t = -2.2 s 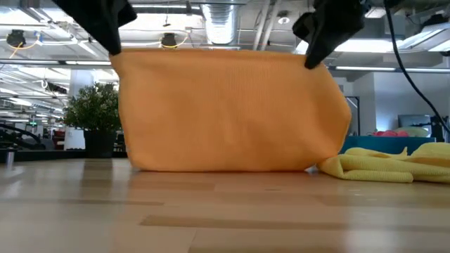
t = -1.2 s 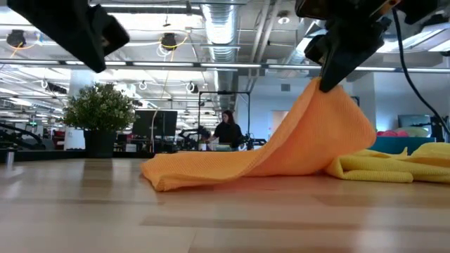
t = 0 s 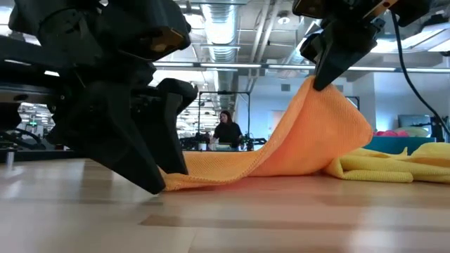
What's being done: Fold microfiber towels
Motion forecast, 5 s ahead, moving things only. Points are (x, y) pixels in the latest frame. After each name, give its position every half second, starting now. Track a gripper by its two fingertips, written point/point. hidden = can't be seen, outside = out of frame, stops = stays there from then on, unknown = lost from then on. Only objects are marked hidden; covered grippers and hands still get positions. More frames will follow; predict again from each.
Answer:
orange microfiber towel: (281, 144) (266, 141) (251, 137) (240, 135) (242, 138) (241, 139) (239, 152) (238, 159) stops
robot's left gripper: (180, 179)/(158, 190) (166, 186)/(165, 186) (119, 95)/(119, 95) (150, 97)/(150, 97) (161, 109)/(161, 109) (157, 116)/(158, 116) (156, 116)/(160, 120) (160, 123)/(157, 128) (162, 149)/(154, 155) (159, 156)/(151, 164) (162, 164)/(158, 171)
robot's right gripper: (316, 89)/(315, 90) (316, 90)/(315, 90) (318, 89)/(317, 89) (292, 100)/(292, 100) (276, 106)/(276, 106) (272, 107)/(272, 107) (268, 105)/(268, 104) (270, 107)/(270, 105) (278, 86)/(274, 86) (283, 70)/(277, 72) (290, 76)/(284, 78)

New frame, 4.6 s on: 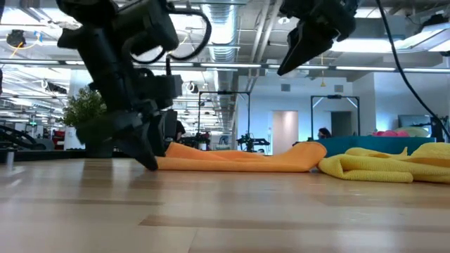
orange microfiber towel: (238, 159) (236, 159) (244, 154) (251, 150) (268, 151) (280, 153) (283, 154) stops
robot's left gripper: (161, 160)/(153, 169) (158, 167)/(157, 170) (201, 132)/(201, 132) (233, 137)/(233, 137) (284, 130)/(284, 130) (309, 126)/(309, 126) (313, 139)/(308, 144) (307, 126)/(300, 134) (258, 139)/(250, 143) (269, 142)/(261, 144) (263, 159)/(257, 163)
robot's right gripper: (284, 72)/(278, 74) (291, 75)/(284, 77) (307, 66)/(300, 70) (314, 55)/(307, 61) (323, 54)/(316, 60) (331, 53)/(324, 59) (331, 52)/(324, 58) (331, 52)/(324, 58) (333, 54)/(326, 59) stops

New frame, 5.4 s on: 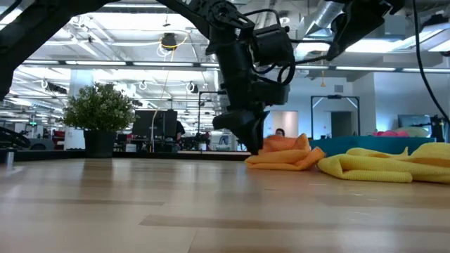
robot's left gripper: (260, 150)/(256, 155) (277, 140)/(274, 144) (289, 134)/(287, 139) (300, 134)/(299, 140) (263, 86)/(261, 87) (229, 20)/(227, 16) (220, 11)/(217, 6) (217, 13)/(213, 9) stops
robot's right gripper: (335, 54)/(327, 60) (335, 55)/(327, 60) (336, 55)/(328, 60) (336, 55)/(328, 60) (315, 57)/(313, 62) (292, 104)/(299, 109) (282, 141)/(290, 142) (286, 149)/(293, 148) (286, 149)/(292, 149) (291, 155)/(297, 155) (290, 166)/(295, 165)

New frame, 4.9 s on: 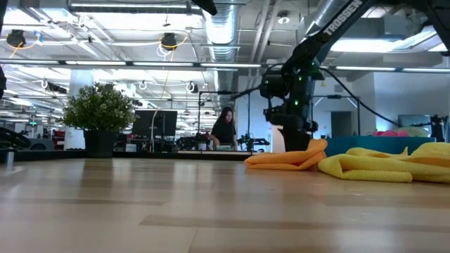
orange microfiber towel: (290, 157) (292, 157) (295, 157) (301, 146) (319, 136) (338, 131) (345, 131) (349, 133) (353, 135) stops
robot's left gripper: (216, 13)/(212, 9) (216, 13)/(212, 9) (213, 15)/(209, 10) (213, 15)/(209, 10) (213, 15)/(208, 11) (213, 15)/(208, 11) (213, 15)/(208, 11) (213, 15)/(208, 11) (213, 15)/(208, 11) (211, 29)/(205, 26) (213, 31)/(205, 26)
robot's right gripper: (288, 159)/(294, 159) (290, 168)/(294, 166) (300, 164)/(300, 164) (301, 144)/(301, 144) (326, 115)/(326, 115) (354, 125)/(354, 125) (361, 126)/(361, 126) (359, 125)/(358, 125) (359, 127)/(355, 123) (365, 112)/(358, 109) (371, 88)/(365, 94)

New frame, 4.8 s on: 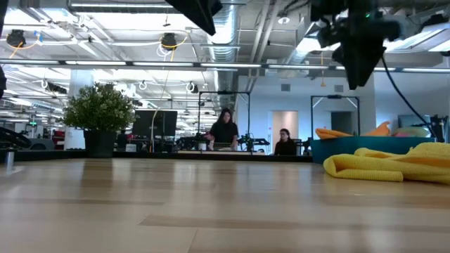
robot's left gripper: (214, 33)/(207, 28) (212, 22)/(202, 17) (209, 22)/(199, 16) (209, 22)/(199, 16) (208, 22)/(199, 16) (206, 23)/(196, 18) stops
robot's right gripper: (361, 87)/(353, 90) (387, 119)/(394, 121) (380, 145)/(388, 147) (385, 154)/(391, 154) (389, 163)/(393, 163) (382, 151)/(383, 156) (405, 151)/(409, 155) (403, 152)/(407, 155) (403, 154)/(406, 155) (402, 155)/(402, 155) (383, 135)/(383, 135)

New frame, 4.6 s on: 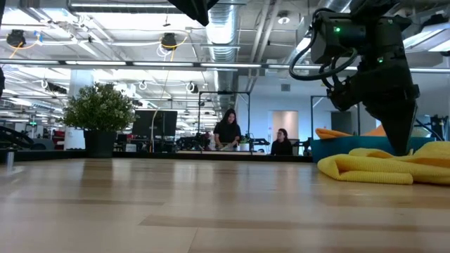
yellow microfiber towel: (390, 165) (390, 165) (390, 165) (390, 165) (390, 165) (390, 165) (390, 165) (390, 165) (388, 160) (389, 149) (393, 133)
robot's left gripper: (206, 23)/(196, 18) (202, 26)/(192, 20) (199, 27)/(189, 21) (198, 28)/(188, 22) (198, 28)/(188, 22) (198, 28)/(188, 22) (198, 28)/(188, 22) (198, 28)/(188, 22) (198, 28)/(188, 22) (205, 36)/(196, 30) (267, 35)/(262, 33)
robot's right gripper: (400, 155)/(400, 155) (376, 128)/(376, 128) (394, 128)/(396, 129) (403, 149)/(409, 148) (409, 154)/(412, 153) (409, 155)/(410, 155) (406, 155)/(407, 155) (415, 167)/(418, 166) (408, 155)/(408, 155) (394, 93)/(394, 93) (396, 65)/(396, 65)

